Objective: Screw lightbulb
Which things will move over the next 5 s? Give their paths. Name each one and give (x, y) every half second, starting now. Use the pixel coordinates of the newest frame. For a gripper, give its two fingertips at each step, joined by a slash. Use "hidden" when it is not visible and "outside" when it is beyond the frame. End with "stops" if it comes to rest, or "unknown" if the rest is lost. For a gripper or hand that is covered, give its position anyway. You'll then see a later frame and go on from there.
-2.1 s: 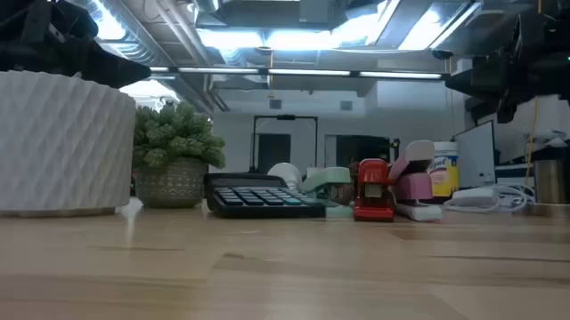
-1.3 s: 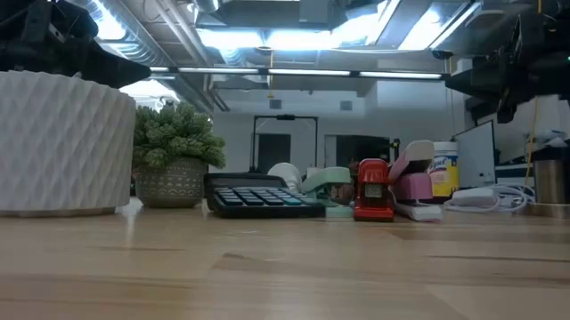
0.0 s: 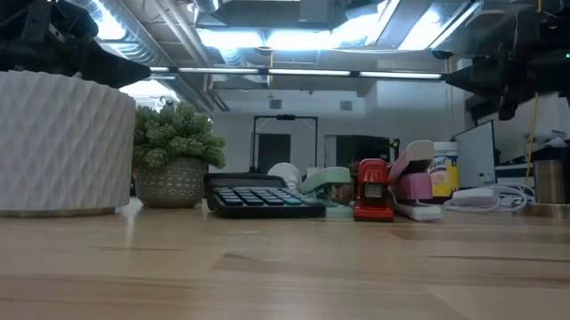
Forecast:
robot's left gripper: (146, 79)/(146, 79) (146, 79)/(146, 79) (146, 79)/(146, 79) (147, 61)/(147, 61) (147, 52)/(147, 52) (147, 61)/(147, 61) (147, 65)/(147, 65) (148, 67)/(148, 67) (148, 70)/(148, 70) (147, 80)/(147, 80) (147, 80)/(147, 80)
robot's right gripper: (445, 80)/(445, 81) (448, 64)/(449, 69) (462, 26)/(462, 33) (473, 21)/(471, 28) (512, 71)/(513, 74) (544, 116)/(548, 114) (538, 133)/(543, 132) (539, 146)/(547, 144) (541, 160)/(549, 155) (539, 171)/(548, 166) (555, 176)/(559, 174)

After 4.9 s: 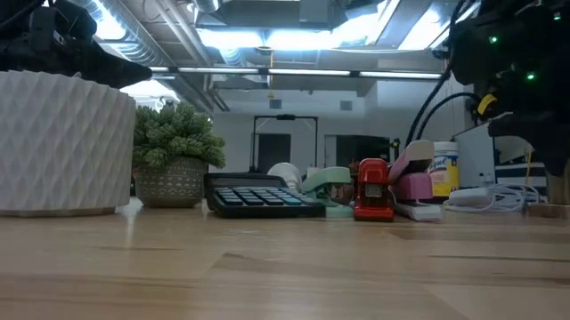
brass lamp base: (560, 191) (528, 191) (479, 181) (420, 185) (370, 189) (351, 187) (346, 187) (339, 187) stops
white lightbulb: (287, 180) (287, 180) (287, 180) (287, 180) (289, 181) (300, 182) (309, 182) (307, 181) (303, 181) stops
black calculator: (262, 197) (262, 197) (262, 197) (262, 197) (260, 197) (256, 196) (252, 195) stops
mint green stapler: (327, 191) (327, 191) (327, 191) (327, 191) (331, 191) (338, 191) hidden hidden hidden hidden hidden
pink and white stapler: (414, 182) (414, 182) (413, 181) (410, 182) (406, 182) stops
white power cord with plug: (493, 198) (473, 197) (492, 198) (492, 200) (487, 202) (481, 202) (477, 201) stops
robot's right gripper: (555, 175)/(560, 172) (518, 169)/(522, 169) (471, 149)/(475, 154) (406, 160)/(413, 170) (349, 156)/(360, 169) (333, 168)/(346, 175) (326, 165)/(343, 176) (295, 91)/(314, 108) (301, 128)/(321, 134) (308, 174)/(323, 174) (304, 199)/(320, 198)

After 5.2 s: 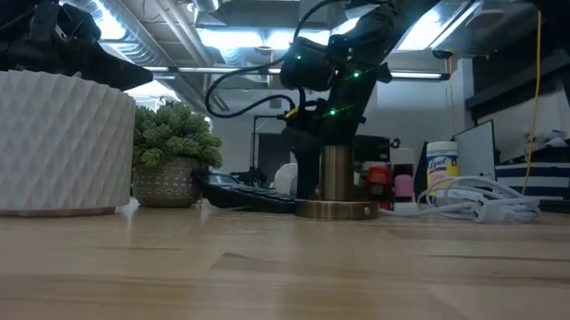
white lightbulb: (300, 181) (299, 178) (300, 105) hidden hidden (430, 74) (401, 54) (357, 72) (349, 86) (340, 101) (335, 110)
robot's left gripper: (148, 84)/(148, 83) (148, 85)/(148, 83) (148, 84)/(148, 83) (141, 12)/(140, 9) outside (306, 10)/(306, 8) (306, 26)/(307, 24) (312, 45)/(313, 43) (321, 50)/(322, 48) (322, 47)/(323, 45) (325, 53)/(326, 51)
robot's right gripper: (300, 199)/(316, 197) (304, 189)/(313, 188) (301, 119)/(310, 122) (349, 18)/(356, 24) (405, 4)/(413, 7) (423, 91)/(431, 100) (396, 66)/(392, 78) (354, 88)/(346, 98) (339, 120)/(333, 128) (333, 134)/(329, 141) (334, 137)/(329, 143)

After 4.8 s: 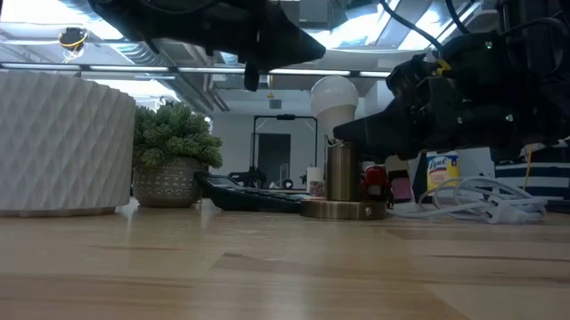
brass lamp base: (342, 187) (342, 187) (342, 187) (333, 186) (323, 186) stops
white lightbulb: (335, 109) (335, 110) (334, 111) (328, 113) (323, 115) stops
pink and white stapler: (399, 184) (399, 184) (399, 184) (406, 184) (413, 183) stops
robot's left gripper: (323, 57)/(324, 55) (325, 59)/(326, 57) (330, 80)/(331, 78) (328, 84)/(329, 82) (328, 85)/(329, 83) (326, 91)/(327, 89) stops
robot's right gripper: (333, 135)/(329, 141) (334, 138)/(329, 144) (334, 138)/(329, 144) (333, 139)/(329, 145) (314, 144)/(312, 150) (304, 140)/(303, 148) (311, 139)/(308, 146) (313, 148)/(312, 153) (312, 150)/(313, 151) (305, 140)/(305, 147) (307, 137)/(304, 145)

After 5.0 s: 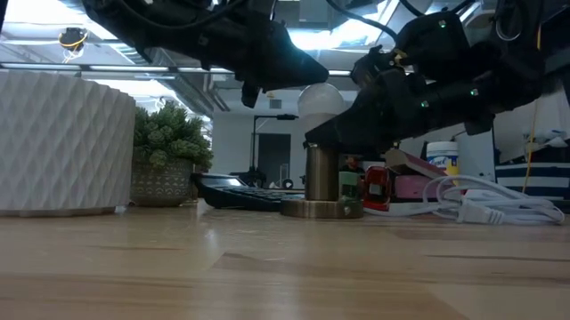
robot's right gripper: (307, 137)/(304, 145) (307, 140)/(305, 146) (310, 153)/(309, 156) (312, 154)/(311, 158) (330, 156)/(326, 159) (351, 135)/(345, 140) (355, 85)/(351, 94) (336, 59)/(336, 61) (323, 84)/(323, 84) stops

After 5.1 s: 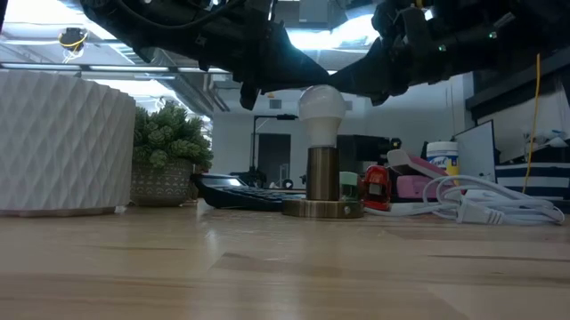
robot's left gripper: (324, 94)/(326, 93) (326, 91)/(327, 89) (318, 77)/(319, 75) (304, 100)/(305, 99) (296, 109)/(297, 108) (290, 107)/(292, 106) (301, 86)/(303, 84) (319, 100)/(320, 99) (307, 107)/(309, 106) (292, 108)/(294, 107) (292, 109)/(294, 108)
robot's right gripper: (324, 83)/(324, 84) (321, 92)/(321, 93) (322, 94)/(322, 95) (322, 95)/(322, 96) (323, 94)/(323, 94) (324, 92)/(323, 93) (323, 92)/(323, 93) (323, 92)/(323, 93) (323, 92)/(323, 93) (323, 91)/(323, 92) (319, 83)/(319, 84)

